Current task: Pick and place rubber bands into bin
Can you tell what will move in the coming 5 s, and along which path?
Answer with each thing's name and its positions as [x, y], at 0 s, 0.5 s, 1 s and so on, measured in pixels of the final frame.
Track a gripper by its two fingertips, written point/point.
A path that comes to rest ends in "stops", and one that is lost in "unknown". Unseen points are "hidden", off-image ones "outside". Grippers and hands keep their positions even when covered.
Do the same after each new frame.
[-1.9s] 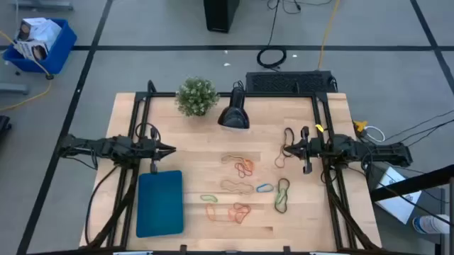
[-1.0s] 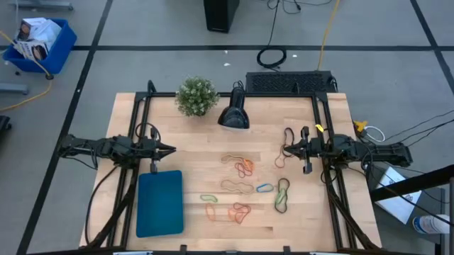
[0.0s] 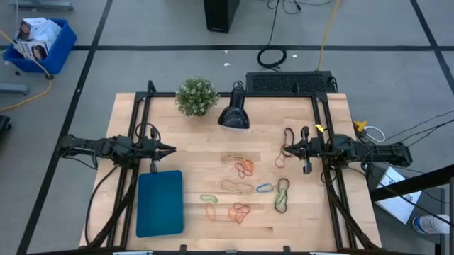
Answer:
robot's left gripper: [176, 149]/[177, 151] [176, 149]/[177, 151] [176, 149]/[177, 151] [176, 149]/[177, 151] [176, 148]/[177, 150] [176, 145]/[176, 147] [176, 145]/[176, 149] [182, 144]/[181, 155] [203, 168]/[202, 175] [210, 187]/[209, 193] [208, 190]/[208, 196]

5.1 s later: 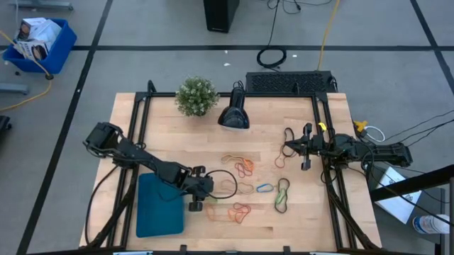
green rubber band: [209, 198] [209, 198] [209, 198] [209, 198] [209, 198] [192, 190] [175, 182] hidden hidden hidden hidden
robot's left gripper: [208, 190]/[208, 196] [208, 191]/[207, 197] [209, 192]/[209, 198] [208, 193]/[208, 198] [209, 196]/[209, 197] [205, 190]/[205, 190] [173, 180]/[173, 180] [166, 188]/[166, 189] [168, 190]/[168, 190] [168, 187]/[170, 190] [164, 191]/[166, 196]

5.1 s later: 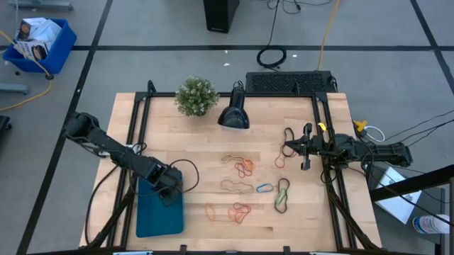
robot's left gripper: [164, 191]/[166, 196] [166, 190]/[169, 195] [207, 194]/[205, 200] [209, 193]/[209, 199] [209, 196]/[209, 202] [207, 198]/[207, 204] [207, 202]/[207, 208] [206, 205]/[206, 205] [195, 193]/[195, 193] [171, 183]/[171, 183] [168, 189]/[168, 189]

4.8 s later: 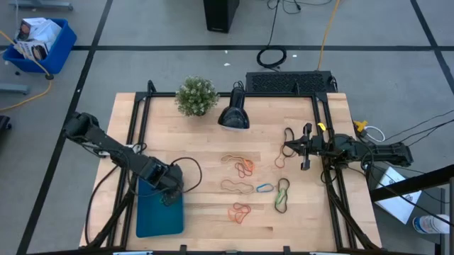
robot's left gripper: [168, 188]/[168, 189] [168, 187]/[169, 189] [168, 185]/[170, 189] [171, 182]/[173, 187] [183, 165]/[184, 171] [184, 164]/[185, 170] [184, 164]/[185, 170] [185, 164]/[186, 170] [209, 172]/[208, 178] [222, 179]/[221, 185] [226, 186]/[224, 191]
robot's right gripper: [284, 145]/[284, 145] [284, 145]/[284, 145] [284, 145]/[284, 145] [285, 144]/[285, 143] [287, 141]/[287, 141] [287, 144]/[287, 138] [287, 145]/[287, 137] [287, 143]/[287, 136] [283, 143]/[284, 136] stops

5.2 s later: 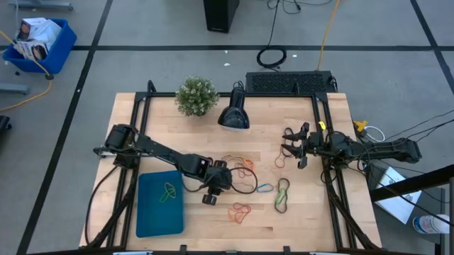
large tan rubber band: [237, 187] [237, 187] [237, 185] hidden hidden hidden hidden hidden [170, 186] stops
robot's left gripper: [225, 186]/[223, 191] [224, 185]/[223, 191] [224, 186]/[224, 187] [216, 176]/[216, 177] [181, 166]/[181, 166] [165, 171]/[165, 171] [162, 178]/[163, 178] [166, 187]/[166, 187] [168, 195]/[168, 195] [169, 192]/[170, 195] [172, 195]/[173, 198]

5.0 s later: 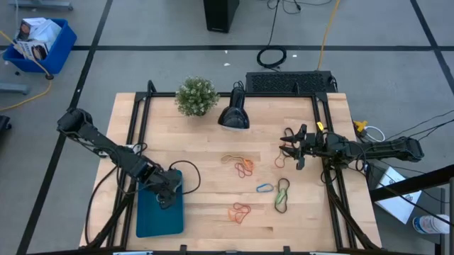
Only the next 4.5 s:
small orange rubber band: [248, 165] [248, 165] [248, 165] [248, 165] [248, 165] [248, 165] [248, 165] [247, 165] [237, 170] [221, 180]
robot's left gripper: [172, 195]/[173, 198] [196, 187]/[195, 191] [210, 170]/[210, 174] [227, 162]/[227, 166] [226, 159]/[226, 162] [224, 160]/[224, 164] [224, 163]/[224, 163] [223, 163]/[223, 164] [216, 166]/[216, 166] [185, 171]/[185, 172]

